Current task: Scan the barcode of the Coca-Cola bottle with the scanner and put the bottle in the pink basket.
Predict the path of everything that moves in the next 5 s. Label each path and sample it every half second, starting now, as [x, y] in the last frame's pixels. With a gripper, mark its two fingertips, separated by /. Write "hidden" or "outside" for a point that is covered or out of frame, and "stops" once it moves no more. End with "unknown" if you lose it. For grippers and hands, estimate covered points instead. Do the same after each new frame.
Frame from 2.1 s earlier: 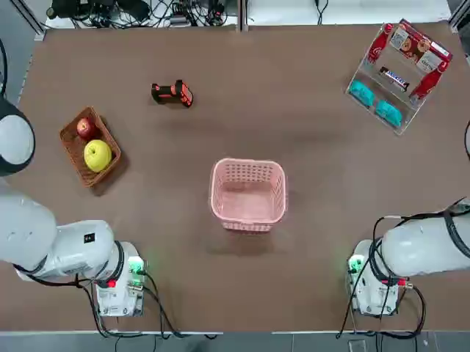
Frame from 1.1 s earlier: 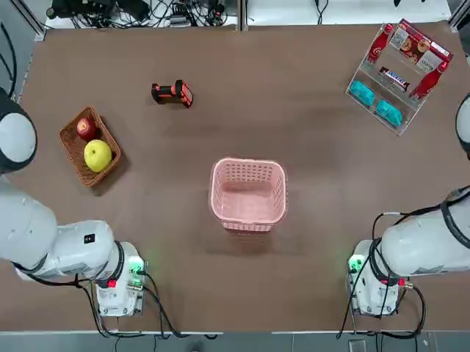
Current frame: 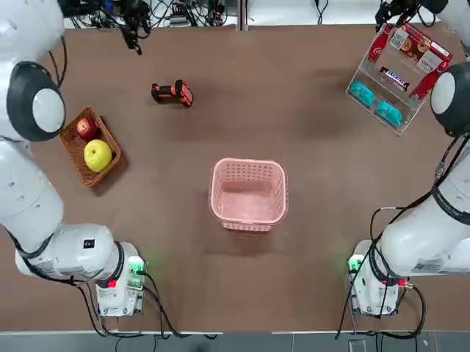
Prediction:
red Coca-Cola bottle: [377, 46] [377, 46] [377, 46] [377, 46] [377, 46] [377, 46] [377, 46] [377, 46] [379, 45] [386, 37] [364, 43]
left gripper: [140, 54]/[148, 33] [156, 76]/[162, 54] [159, 93]/[168, 70] [160, 101]/[169, 79] [161, 104]/[169, 82] [162, 106]/[169, 84] [162, 108]/[169, 87] [164, 108]/[168, 88] [164, 109]/[168, 90] [163, 109]/[169, 91] [160, 104]/[167, 87]
right gripper: [377, 31]/[397, 26] [377, 35]/[395, 31] [380, 33]/[395, 29] [380, 34]/[394, 30] [380, 34]/[394, 31] [381, 35]/[392, 32] [381, 35]/[391, 34] [381, 35]/[391, 34] [383, 32]/[392, 32] [391, 21]/[399, 22] [369, 27]/[378, 29]

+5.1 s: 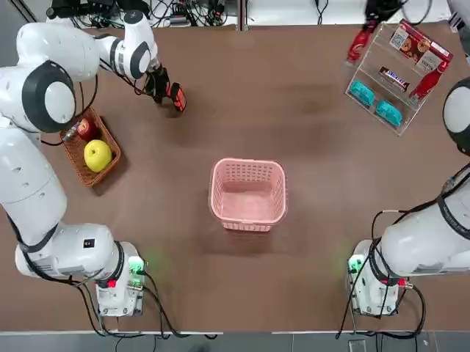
black and orange barcode scanner: [169, 95] [171, 89] [179, 70] [187, 60] [195, 54] [203, 54] stops
red Coca-Cola bottle: [359, 44] [320, 49] [285, 54] [265, 63] [251, 72] [242, 75] [236, 77] [235, 73] [236, 67] [238, 64] [240, 64]
left gripper: [159, 103]/[167, 87] [162, 99]/[168, 82] [169, 83]/[175, 65] [176, 74]/[182, 56] [183, 70]/[189, 51] [190, 70]/[197, 51] stops
right gripper: [365, 28]/[374, 30] [325, 31]/[334, 34] [291, 37]/[299, 42] [272, 47]/[279, 53] [258, 57]/[265, 64] [250, 60]/[257, 67] [244, 62]/[250, 70] [242, 58]/[250, 65] [243, 52]/[250, 60] [245, 50]/[253, 57] [247, 49]/[255, 56]

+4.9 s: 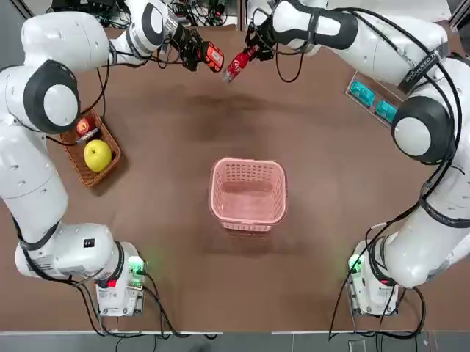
black and orange barcode scanner: [206, 54] [205, 53] [205, 52] [197, 57] [179, 70] [174, 76] [173, 87] [174, 92] stops
red Coca-Cola bottle: [239, 64] [244, 64] [250, 64] [258, 73] [271, 98] [258, 139] [244, 174] [243, 173] [245, 181] [243, 184] [244, 186]
left gripper: [193, 71]/[200, 51] [193, 70]/[199, 50] [193, 69]/[199, 50] [186, 73]/[191, 54] [169, 84]/[174, 65] [165, 90]/[170, 72] [163, 98]/[169, 81] [164, 103]/[170, 84] stops
right gripper: [246, 49]/[253, 56] [252, 49]/[259, 55] [257, 48]/[265, 54] [265, 55]/[274, 61] [277, 75]/[287, 79] [260, 118]/[271, 121] [242, 156]/[253, 158] [241, 156]/[252, 158] [241, 168]/[251, 169] [239, 172]/[250, 173] [236, 172]/[252, 174]

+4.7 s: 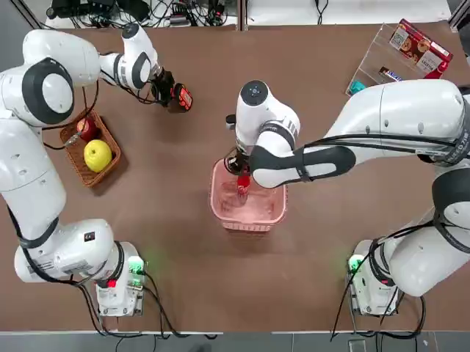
left gripper: [166, 106]/[172, 88] [165, 106]/[172, 85] [163, 102]/[173, 80] [151, 87]/[165, 66] [125, 69]/[143, 51] [94, 49]/[114, 38] [73, 32]/[94, 23] [60, 19]/[81, 10] [56, 16]/[76, 7] stops
right gripper: [239, 173]/[250, 175] [235, 172]/[254, 174] [240, 147]/[262, 146] [274, 97]/[299, 94] [329, 47]/[355, 45] [375, 18]/[404, 19] [393, 9]/[424, 10] [398, 8]/[429, 9] stops

